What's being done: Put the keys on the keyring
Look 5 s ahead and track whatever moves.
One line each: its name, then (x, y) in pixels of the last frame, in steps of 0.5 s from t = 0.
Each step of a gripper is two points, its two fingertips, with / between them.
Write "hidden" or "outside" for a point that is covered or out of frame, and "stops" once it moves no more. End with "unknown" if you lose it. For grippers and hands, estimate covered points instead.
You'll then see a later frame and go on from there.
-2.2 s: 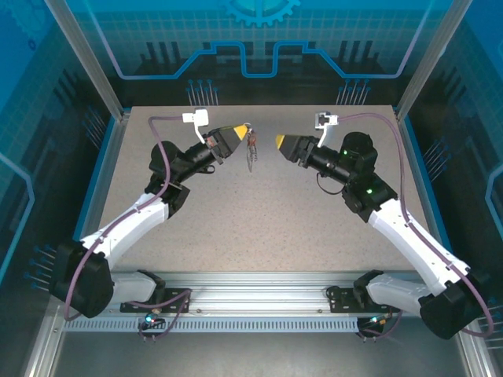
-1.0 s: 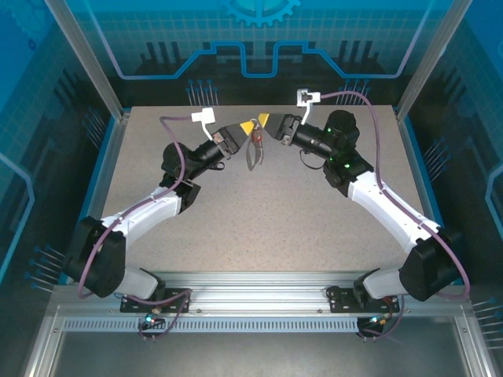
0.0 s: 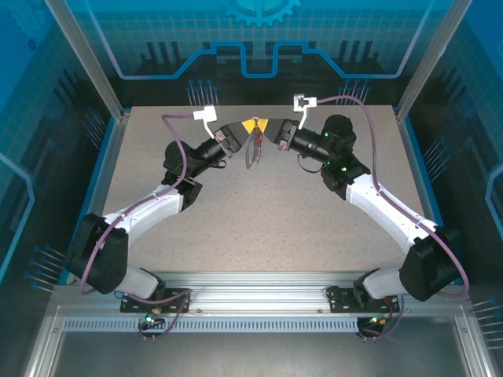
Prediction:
metal key holder with rings: (254, 145) (255, 141) (253, 142) (257, 146) (262, 151) (259, 153) (260, 154) (262, 157) (264, 155) (265, 151) (263, 149)
key with red tag: (259, 135) (258, 134) (256, 136) (260, 138) (265, 141) (264, 145) (263, 147) (264, 148) (266, 146) (267, 141) (268, 139)
robot's left gripper: (254, 122)/(254, 122) (253, 121)/(253, 121) (253, 121)/(253, 121) (248, 120)/(250, 120) (242, 110)/(245, 112) (250, 119)/(253, 122) (255, 126)/(257, 128) (257, 130)/(259, 131) (261, 133)/(261, 133) (264, 128)/(264, 128) (263, 124)/(263, 124)
robot's right gripper: (259, 122)/(260, 122) (258, 121)/(258, 121) (258, 120)/(258, 120) (262, 121)/(263, 121) (265, 128)/(265, 128) (265, 132)/(265, 132) (264, 134)/(264, 134) (264, 134)/(264, 134) (265, 133)/(265, 133) (277, 131)/(285, 127) (286, 136)/(302, 137)

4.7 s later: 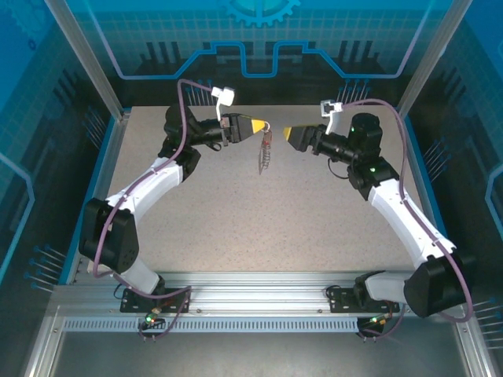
metal key holder with rings: (265, 149) (263, 149) (263, 147) (262, 150) (262, 150) (262, 150) (257, 149) (255, 148) (251, 145) (259, 144) (260, 145)
key with red tag: (268, 138) (267, 140) (267, 140) (266, 141) (265, 143) (264, 145) (263, 145) (263, 145) (256, 144) (261, 138) (262, 134)
robot's right gripper: (286, 130)/(297, 129) (282, 137)/(300, 138) (282, 144)/(298, 143) (275, 148)/(285, 140) (268, 144)/(274, 136) (266, 144)/(267, 143) (265, 146)/(265, 145) (264, 146)/(264, 145) (255, 143)/(255, 143) (264, 148)/(268, 144) (278, 136)/(285, 135)

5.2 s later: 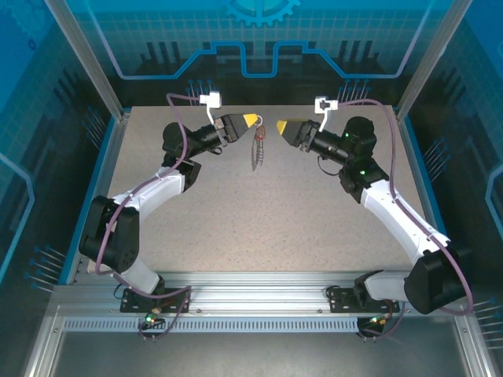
metal key holder with rings: (258, 145) (255, 141) (256, 139) (256, 139) (257, 139) (260, 140) (268, 137) (268, 147) (266, 146) (264, 149) (264, 152)
key with red tag: (261, 133) (259, 130) (259, 130) (259, 130) (259, 130) (264, 130) (270, 130) (273, 137) (271, 139) stops
robot's left gripper: (256, 117)/(256, 117) (255, 113)/(255, 113) (254, 112)/(254, 112) (255, 113)/(255, 113) (255, 112)/(255, 112) (255, 114)/(254, 114) (253, 109)/(253, 111) (256, 116)/(258, 117) (263, 121)/(264, 122) (268, 125)/(268, 126) (268, 126)/(268, 126)
robot's right gripper: (279, 124)/(284, 123) (264, 116)/(268, 116) (262, 114)/(265, 114) (260, 115)/(263, 115) (260, 114)/(260, 114) (265, 115)/(265, 115) (275, 114)/(275, 114) (271, 125)/(271, 125) stops

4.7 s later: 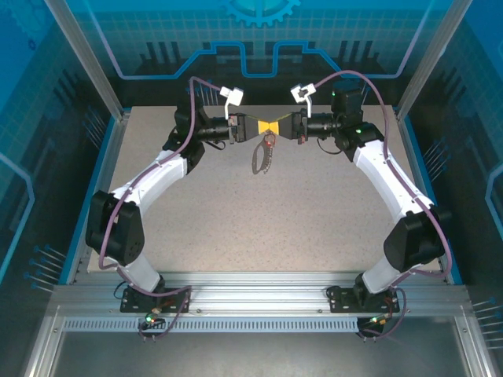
metal key holder with rings: (263, 152) (265, 152) (264, 152) (265, 149) (266, 145) (266, 145) (267, 144) (267, 145) (260, 145) (259, 137) (262, 135)
key with red tag: (270, 141) (271, 141) (271, 141) (272, 139) (272, 137) (272, 137) (273, 137) (272, 139) (266, 140) (263, 139) (260, 137)
robot's right gripper: (270, 127)/(270, 127) (270, 126)/(270, 126) (270, 126)/(270, 126) (270, 125)/(270, 125) (283, 125)/(287, 123) (283, 137)/(288, 134) (275, 140)/(279, 137) (274, 141)/(274, 140) (267, 142)/(267, 142) (263, 139)/(263, 139) (260, 137)/(260, 137)

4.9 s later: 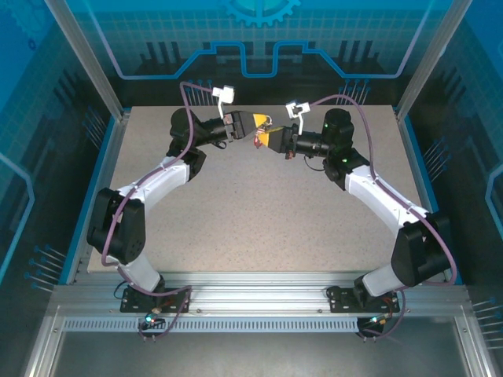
metal key holder with rings: (262, 133) (265, 143) (270, 144) (268, 145) (268, 146) (268, 144) (269, 145) (271, 158) (269, 154) (273, 155) (271, 150)
key with red tag: (259, 137) (265, 136) (270, 135) (273, 136) (273, 136) (274, 135) (274, 136) (271, 144) (276, 146) stops
robot's left gripper: (266, 118)/(266, 118) (268, 120)/(268, 120) (268, 119)/(268, 119) (268, 119)/(268, 119) (269, 120)/(269, 120) (268, 119)/(268, 119) (259, 113)/(259, 114) (260, 120)/(261, 122) (268, 128)/(268, 131) (273, 132)/(272, 134) (274, 133)/(274, 134)
robot's right gripper: (260, 137)/(260, 137) (265, 149)/(267, 148) (286, 145)/(290, 144) (281, 122)/(285, 121) (273, 122)/(276, 121) (272, 120)/(272, 120) (276, 121)/(276, 121) (275, 133)/(275, 133) stops

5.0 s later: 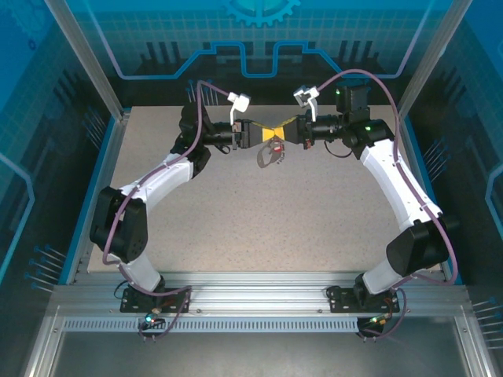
metal key holder with rings: (271, 150) (273, 147) (272, 148) (272, 148) (272, 149) (272, 148) (271, 146) (273, 149) (275, 153) (276, 157) (277, 159)
key with red tag: (277, 146) (282, 141) (282, 140) (281, 140) (280, 142) (280, 142) (279, 141) (283, 143) (287, 144) stops
robot's right gripper: (276, 132)/(276, 131) (292, 128)/(298, 126) (290, 144)/(298, 142) (280, 147)/(288, 143) (279, 141)/(285, 138) (278, 142)/(280, 140) (275, 145)/(277, 142) (279, 145)/(280, 145) (285, 145)/(286, 145) stops

